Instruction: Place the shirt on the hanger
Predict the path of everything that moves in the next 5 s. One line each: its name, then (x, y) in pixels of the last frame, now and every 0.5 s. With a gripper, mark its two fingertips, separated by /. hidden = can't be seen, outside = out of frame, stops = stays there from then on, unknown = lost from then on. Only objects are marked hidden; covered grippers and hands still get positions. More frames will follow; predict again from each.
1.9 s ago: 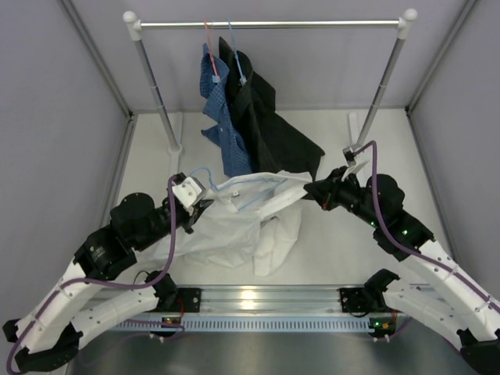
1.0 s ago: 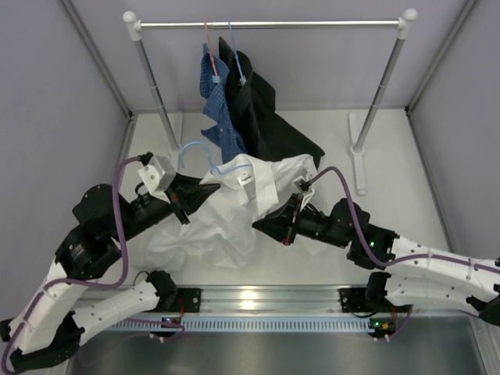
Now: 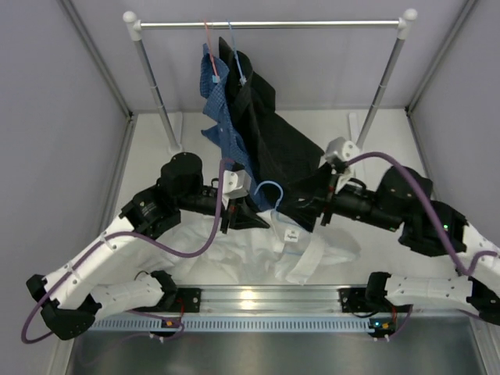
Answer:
white shirt: (248, 247) (252, 250) (274, 235) (300, 228) (304, 226) (305, 223) (311, 214) (312, 211) (309, 226) (309, 238) (308, 243)
light blue hanger: (284, 230) (285, 232) (308, 219) (338, 214) (351, 209) (358, 201) (355, 186) (336, 175) (321, 192) (318, 208) (316, 214)
robot's left gripper: (270, 224)/(270, 225) (270, 233)/(270, 233) (228, 184)/(242, 219) (211, 183)/(237, 201) (207, 178)/(207, 178) (208, 183)/(208, 183) (191, 177)/(221, 179) (218, 105)/(238, 153) (283, 177)/(282, 202) (286, 192)/(282, 210) (286, 210)/(286, 210)
robot's right gripper: (277, 207)/(287, 186) (269, 211)/(269, 207) (299, 185)/(300, 184) (336, 185)/(337, 184) (358, 182)/(358, 180) (369, 172)/(369, 171) (377, 168)/(378, 168) (339, 144)/(340, 142) (320, 178)/(320, 177) (310, 197)/(310, 196) (314, 197)/(317, 185)

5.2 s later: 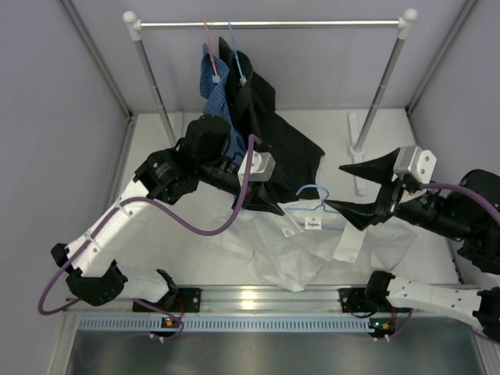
white shirt: (307, 243) (304, 246) (304, 245) (310, 238) (357, 204) (398, 170) (351, 172) (340, 138) (332, 149) stops
light blue hanger: (316, 215) (310, 224) (311, 221) (323, 207) (399, 162) (460, 118) (353, 93) (344, 57) (333, 61) (329, 70) (328, 74)
robot's left gripper: (284, 212)/(284, 212) (277, 219)/(277, 220) (276, 223)/(276, 223) (285, 200)/(284, 207) (228, 132)/(252, 164) (155, 146)/(190, 157) (173, 179)/(205, 187) (147, 179)/(179, 177) stops
robot's right gripper: (324, 197)/(338, 167) (339, 236)/(343, 209) (331, 243)/(330, 238) (345, 210)/(345, 208) (425, 177)/(426, 176) (492, 133)/(494, 133) (358, 104)/(360, 104) (345, 53)/(347, 53) (331, 70)/(332, 70) (325, 77)/(326, 77) (322, 79)/(331, 79)

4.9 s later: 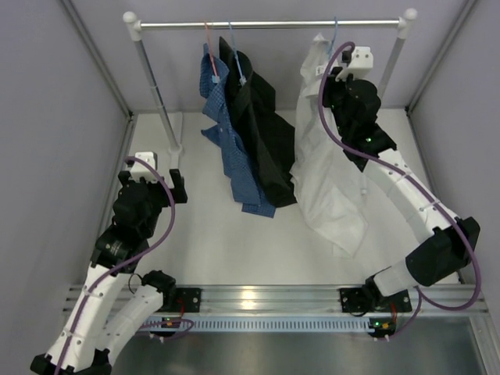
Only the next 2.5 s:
robot's left gripper: (150, 179)/(182, 178) (149, 180)/(180, 178) (139, 185)/(170, 179) (135, 200)/(165, 192) stops
robot's right gripper: (325, 78)/(326, 78) (317, 80)/(352, 77) (367, 158)/(405, 155) (390, 198)/(430, 198) (387, 200)/(426, 199) (378, 198)/(416, 196)

